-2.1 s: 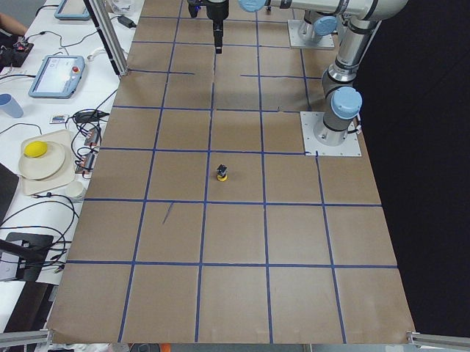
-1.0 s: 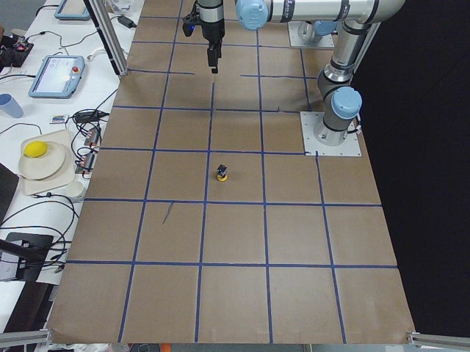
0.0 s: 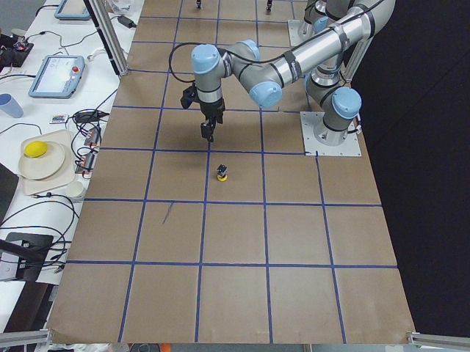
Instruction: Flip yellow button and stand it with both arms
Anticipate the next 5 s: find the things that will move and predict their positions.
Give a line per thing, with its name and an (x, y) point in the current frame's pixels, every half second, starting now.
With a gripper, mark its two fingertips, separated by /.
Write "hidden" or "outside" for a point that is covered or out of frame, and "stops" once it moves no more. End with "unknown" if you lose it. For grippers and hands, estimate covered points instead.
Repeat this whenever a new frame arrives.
yellow push button with black body: (222, 173) (222, 173) (222, 173) (222, 173) (221, 156) (220, 132) (220, 109) hidden hidden hidden hidden
robot's left gripper: (212, 143)/(221, 127) (212, 170)/(223, 154) (216, 177)/(226, 161) (218, 178)/(227, 163) (218, 177)/(223, 170) (215, 166)/(218, 158) (216, 114)/(219, 106) (222, 58)/(223, 49) (225, 15)/(224, 5) outside outside

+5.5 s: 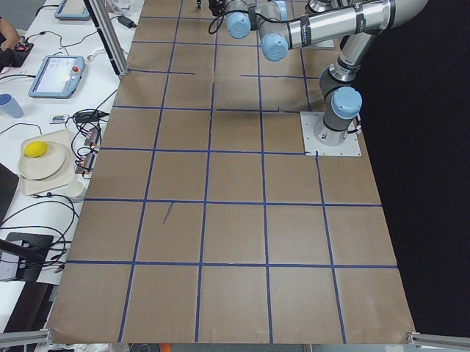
robot's left gripper: outside outside outside outside outside outside (229, 9)/outside (227, 41)/(221, 19) (222, 61)/(216, 40) (226, 74)/(223, 59) (229, 70)/(228, 57)

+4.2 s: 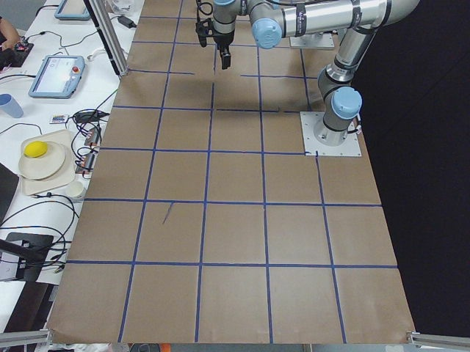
robot's left gripper: (224, 70)/(220, 53) (229, 73)/(226, 59) (227, 67)/(227, 53) (225, 66)/(225, 51) (225, 66)/(225, 51) (225, 63)/(224, 47) stops
robot's right gripper: outside outside outside outside (234, 1)/(230, 2) (236, 1)/(232, 2) (236, 1)/(231, 2) outside outside outside outside

